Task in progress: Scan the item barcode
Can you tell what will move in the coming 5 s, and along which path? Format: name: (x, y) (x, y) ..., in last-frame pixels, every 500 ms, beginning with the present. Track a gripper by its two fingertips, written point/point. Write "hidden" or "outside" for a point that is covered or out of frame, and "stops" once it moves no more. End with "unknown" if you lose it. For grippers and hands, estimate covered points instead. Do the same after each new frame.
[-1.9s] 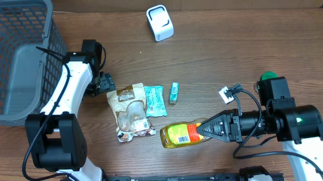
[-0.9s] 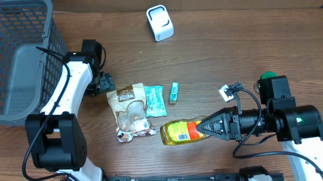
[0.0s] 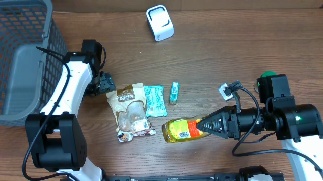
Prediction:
yellow liquid bottle: (190, 128) (190, 126) (193, 121) (195, 112) (204, 103) (212, 86) hidden hidden hidden hidden (160, 5)
robot's right gripper: (199, 125)/(201, 122) (200, 124)/(202, 121) (201, 118)/(204, 116) (201, 108)/(206, 108) (208, 99)/(214, 100) (218, 83)/(225, 85) (196, 63)/(204, 62) (169, 39)/(177, 36) (161, 22)/(168, 17) (159, 15)/(164, 9) (160, 11)/(165, 5)

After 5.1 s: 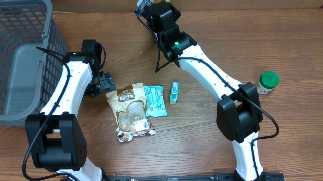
yellow liquid bottle: (160, 5) (163, 6) (164, 8) (165, 8) (180, 28) (200, 54) (225, 75) (236, 83) stops
robot's right gripper: (160, 9)/(165, 4) (161, 13)/(164, 8) (160, 16)/(164, 11) (161, 16)/(165, 11) (167, 12)/(173, 8) (198, 48)/(206, 46) (227, 71)/(235, 72) (236, 76)/(243, 78) (232, 76)/(247, 79) (229, 60)/(246, 64) (211, 62)/(226, 65)

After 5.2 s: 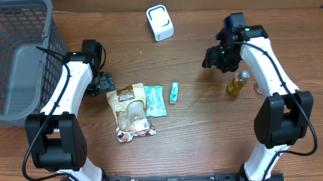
robot's right gripper: (203, 66)/(218, 69) (175, 74)/(198, 77) (168, 78)/(191, 79) (168, 78)/(191, 79) (168, 78)/(191, 79) (168, 78)/(191, 79) (168, 78)/(191, 79) (167, 75)/(190, 77) (168, 72)/(186, 75) (170, 72)/(186, 77) (166, 76)/(181, 80)

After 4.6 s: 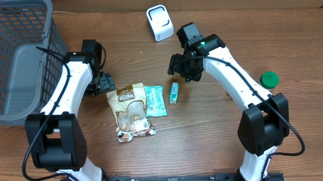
small teal tissue pack: (174, 93) (174, 93) (174, 93) (174, 93) (174, 93) (174, 93) (174, 93) (174, 93) (174, 93) (180, 92) (188, 90)
robot's right gripper: (170, 73)/(186, 77) (165, 77)/(179, 81) (168, 86)/(181, 90) (169, 89)/(181, 92) (169, 91)/(180, 94) (168, 91)/(179, 94) (171, 94)/(182, 96) (174, 93)/(177, 94) (170, 89)/(177, 90) (182, 92)/(185, 92) (184, 86)/(193, 88)

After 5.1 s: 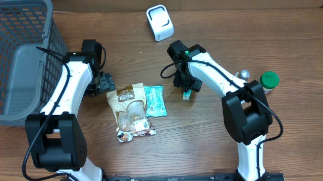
small teal tissue pack: (188, 90) (188, 90) (188, 90) (188, 90) (188, 90) (188, 90) (188, 90) (178, 88) stops
robot's right gripper: (182, 86)/(194, 89) (182, 86)/(196, 89) (189, 82)/(193, 83) (197, 84)/(197, 84) (198, 87)/(198, 87) (198, 89)/(198, 89) (196, 92)/(196, 92) (181, 88)/(188, 89) stops

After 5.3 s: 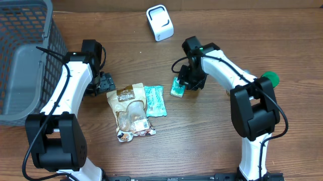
robot's right gripper: (182, 86)/(187, 88) (182, 86)/(189, 89) (181, 87)/(186, 90) (181, 87)/(183, 87) (178, 86)/(183, 88) (179, 86)/(183, 88) (180, 85)/(184, 87) (180, 86)/(181, 87) stops

